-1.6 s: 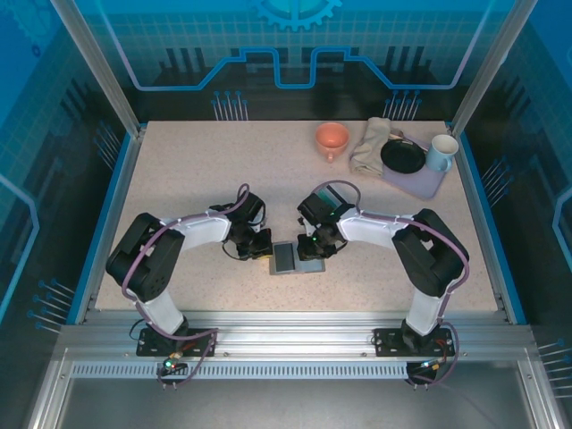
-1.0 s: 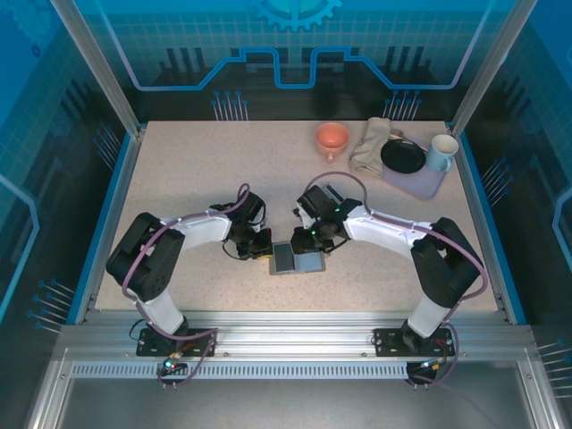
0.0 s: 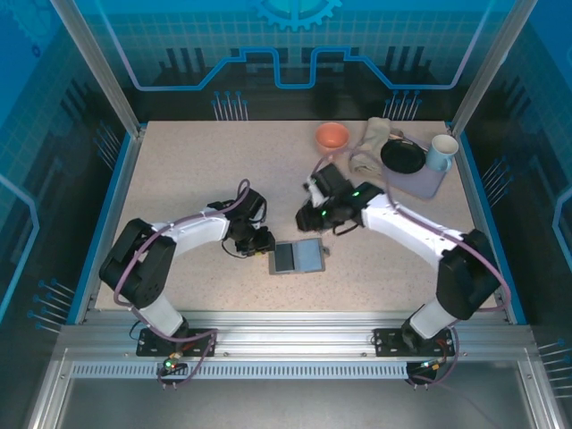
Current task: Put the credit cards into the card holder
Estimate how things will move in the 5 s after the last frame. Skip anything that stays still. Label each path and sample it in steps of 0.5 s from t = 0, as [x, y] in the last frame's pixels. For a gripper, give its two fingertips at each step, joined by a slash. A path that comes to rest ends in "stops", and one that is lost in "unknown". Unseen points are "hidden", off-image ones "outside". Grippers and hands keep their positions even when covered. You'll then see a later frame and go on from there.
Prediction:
robot's left gripper: [264, 252]/[271, 251] [269, 239]/[283, 234] [284, 228]/[298, 221] [288, 227]/[302, 219] stops
robot's right gripper: [301, 225]/[313, 223] [325, 200]/[334, 197] [323, 192]/[332, 189] [327, 199]/[334, 196] [326, 202]/[333, 197] [329, 200]/[335, 196] [330, 199]/[336, 195] [331, 198]/[337, 194] [332, 197]/[336, 194] [333, 193]/[333, 193] [334, 191]/[334, 191]

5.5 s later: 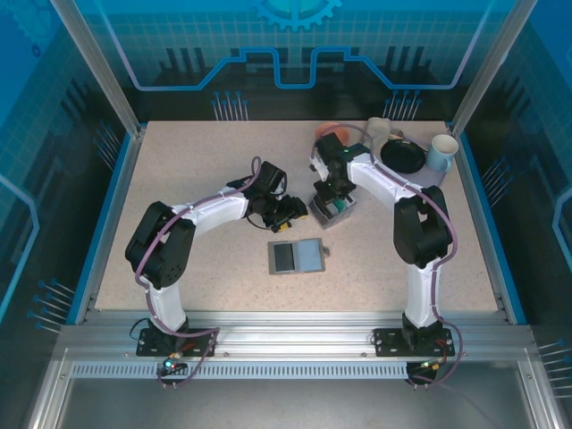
teal credit card: [337, 201] [316, 213] [316, 213] stops
clear box of cards: [333, 206] [313, 216] [314, 216] stops
robot's left gripper: [290, 225]/[304, 217] [283, 223]/[296, 214] [282, 225]/[295, 216] [284, 222]/[297, 213] [285, 220]/[297, 210] [287, 219]/[297, 210] [286, 223]/[295, 214] [285, 219]/[297, 209] stops
robot's right gripper: [328, 199]/[328, 199] [311, 209]/[312, 208] [311, 210]/[318, 205] [312, 212]/[320, 207] [313, 213]/[323, 207] [316, 212]/[325, 206] [321, 206]/[326, 203] [318, 209]/[326, 204] stops

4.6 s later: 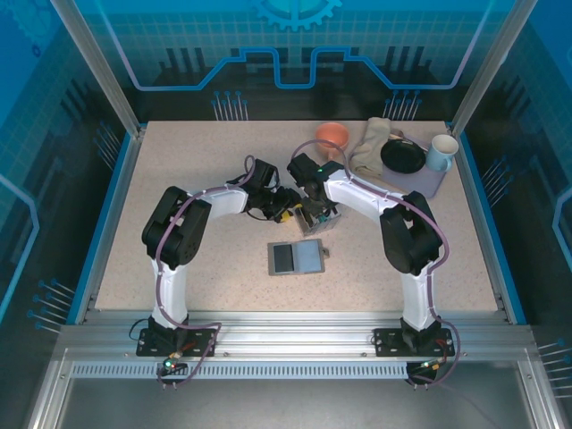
robot's right gripper: [319, 209]/[327, 203] [319, 211]/[327, 204] [320, 208]/[326, 203] [321, 207]/[327, 202] [321, 207]/[328, 202] [321, 207]/[328, 201] [322, 205]/[327, 202] [323, 205]/[327, 202] [323, 203]/[323, 202] [325, 201]/[326, 200] [327, 201]/[329, 200]

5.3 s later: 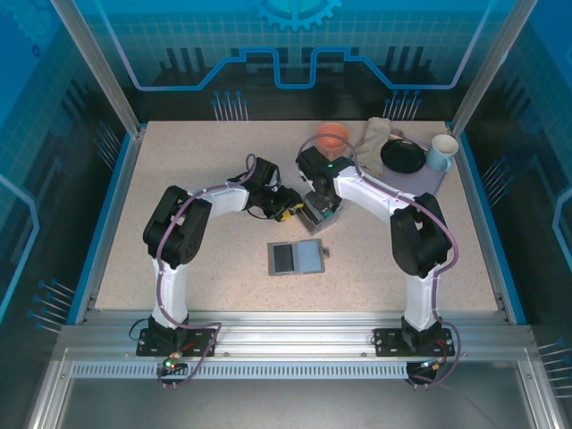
teal credit card: [322, 207] [322, 207] [322, 207] [322, 206] [322, 206] [322, 206] [322, 206] [322, 206] [321, 204] [320, 199] [317, 188]
robot's left gripper: [292, 214]/[300, 207] [292, 214]/[300, 206] [292, 214]/[300, 206] [292, 214]/[300, 206] [292, 214]/[300, 207] [292, 214]/[300, 207] [292, 214]/[300, 207] [292, 214]/[300, 207] [292, 214]/[300, 207] [287, 219]/[300, 208] [288, 202]/[300, 189]
robot's right gripper: [328, 201]/[330, 200] [328, 201]/[331, 199] [329, 200]/[330, 199] [325, 203]/[327, 202] [326, 206]/[330, 203] [322, 208]/[330, 202] [325, 203]/[329, 200] [327, 200]/[328, 199] [326, 199]/[326, 199] [329, 193]/[329, 193] [327, 189]/[327, 189]

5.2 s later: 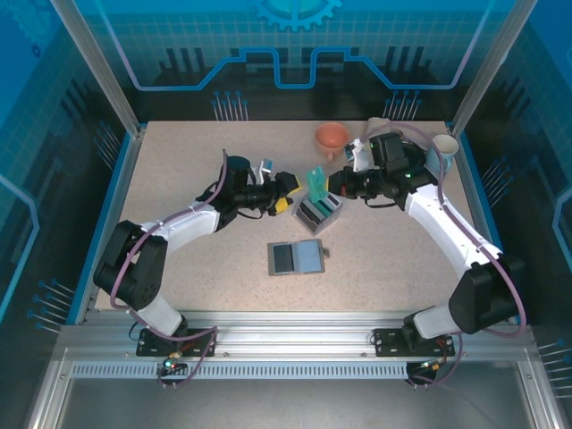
teal credit card: [316, 183] [313, 177] [312, 175] [302, 196] [292, 235] [288, 256] [291, 256] [295, 256] [299, 256] [307, 255] [313, 255]
robot's left gripper: [292, 201]/[302, 187] [302, 185]/[306, 176] [304, 181]/[305, 179] [301, 187]/[301, 187] [285, 252]/[285, 252] [284, 255]/[284, 255] [286, 259]/[286, 259] [290, 257]/[290, 257] [292, 258]/[292, 258] [301, 257]/[302, 257] [306, 258]/[309, 257]
robot's right gripper: [326, 187]/[326, 187] [324, 180]/[324, 180] [323, 180]/[323, 180] [324, 186]/[330, 190] [312, 245]/[333, 244] [316, 255]/[336, 253] [321, 254]/[334, 253] stops

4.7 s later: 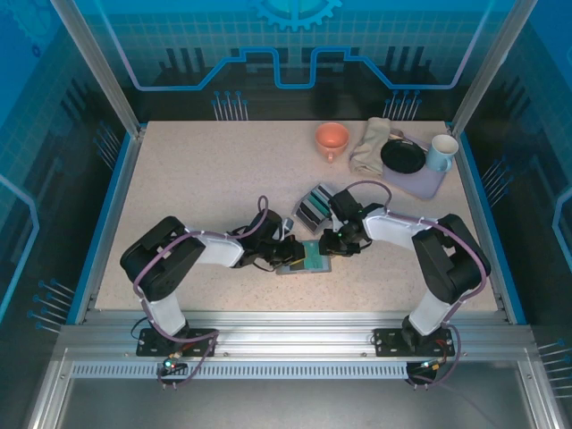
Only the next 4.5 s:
grey card holder wallet: [304, 256] [305, 256] [292, 257] stops
robot's left gripper: [305, 257]/[306, 257] [305, 258]/[311, 256] [289, 259]/[300, 256] [282, 251]/[290, 249] [282, 258]/[285, 257] [273, 259]/[276, 258] [267, 256]/[272, 254] [274, 254]/[278, 253] [273, 256]/[278, 255] [272, 242]/[285, 238]
robot's right gripper: [323, 253]/[332, 254] [323, 252]/[332, 254] [322, 252]/[333, 253] [318, 239]/[321, 240] [299, 254]/[301, 254] [304, 256]/[306, 256] [298, 250]/[300, 250] [293, 257]/[295, 256] [299, 240]/[307, 238] [325, 183]/[346, 186]

